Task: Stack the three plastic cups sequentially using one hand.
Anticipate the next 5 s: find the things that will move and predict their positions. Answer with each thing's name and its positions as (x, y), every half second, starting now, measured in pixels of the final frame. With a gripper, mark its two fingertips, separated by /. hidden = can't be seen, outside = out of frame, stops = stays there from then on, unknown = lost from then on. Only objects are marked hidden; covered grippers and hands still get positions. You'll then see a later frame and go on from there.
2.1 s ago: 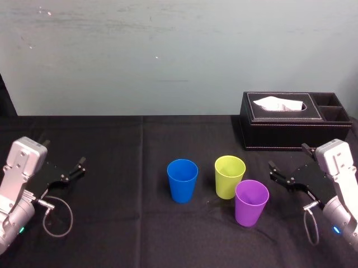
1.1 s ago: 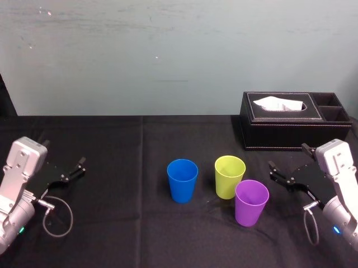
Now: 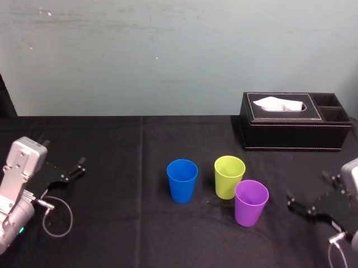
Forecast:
purple plastic cup: (251, 202) (251, 202) (251, 202) (251, 202) (250, 202) (251, 202) (251, 202) (251, 202) (252, 201) (250, 189) (235, 166)
robot's right gripper: (287, 193)/(320, 176) (270, 219)/(302, 203) (248, 225)/(278, 211) (238, 216)/(268, 202) (233, 215)/(262, 201) (236, 213)/(266, 200) (235, 210)/(265, 198) (234, 209)/(264, 197) (238, 207)/(259, 198) (237, 199)/(259, 188) (222, 172)/(243, 159)

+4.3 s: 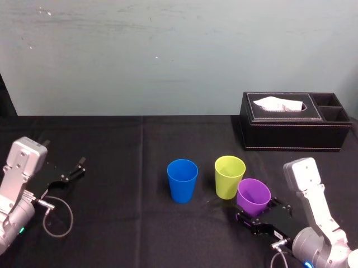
purple plastic cup: (252, 201) (248, 171) (217, 159) (190, 150) (181, 147) (179, 148) (179, 151) (181, 154) (182, 156) (182, 157) (182, 166)
robot's right gripper: (238, 207)/(259, 198) (232, 180)/(254, 168) (199, 167)/(219, 154) (176, 160)/(196, 146) (168, 157)/(188, 144) (167, 157)/(186, 145) (168, 160)/(188, 148) (169, 163)/(189, 151) (169, 166)/(190, 154) (170, 167)/(191, 155) (166, 169)/(195, 153)

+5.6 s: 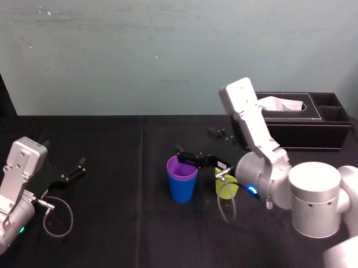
robot's right gripper: (179, 146)/(209, 132) (213, 156)/(244, 143) (240, 190)/(271, 178) (235, 211)/(265, 198) (229, 205)/(259, 194) (224, 197)/(254, 187) (220, 192)/(250, 183) (215, 184)/(245, 175) stops

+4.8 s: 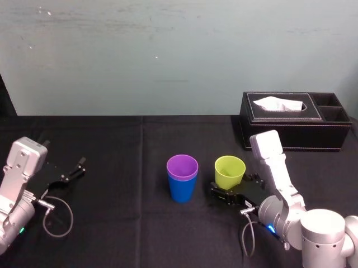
lime green plastic cup: (229, 176) (229, 176) (230, 175) (230, 162) (226, 143) (211, 137) (196, 140) (189, 145) (189, 148) (187, 150) (186, 150)
robot's right gripper: (213, 184)/(242, 175) (216, 183)/(239, 176) (217, 183)/(238, 176) (220, 171)/(241, 161) (215, 152)/(236, 142) (197, 147)/(218, 136) (182, 154)/(202, 142) (175, 159)/(195, 147) (176, 162)/(196, 150) stops

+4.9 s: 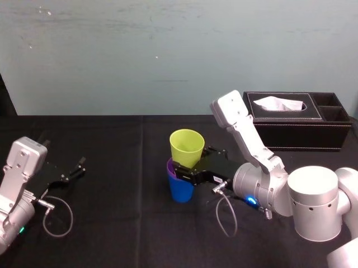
lime green plastic cup: (186, 151) (184, 146) (182, 140) (181, 145) (182, 147) (182, 150) (181, 155) (182, 171) stops
robot's right gripper: (174, 163)/(194, 151) (175, 155)/(195, 143) (169, 152)/(189, 141) (169, 157)/(188, 145) (171, 159)/(190, 148) (170, 162)/(189, 151) (169, 163)/(189, 151) (166, 165)/(193, 149) (173, 147)/(202, 133) (207, 124)/(240, 116) (251, 148)/(286, 145)

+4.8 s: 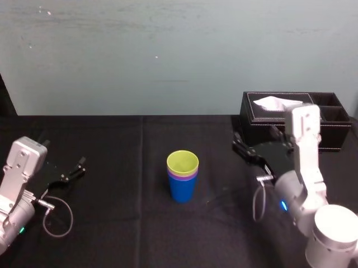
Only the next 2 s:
robot's right gripper: (238, 135)/(272, 130) (255, 160)/(289, 158) stops

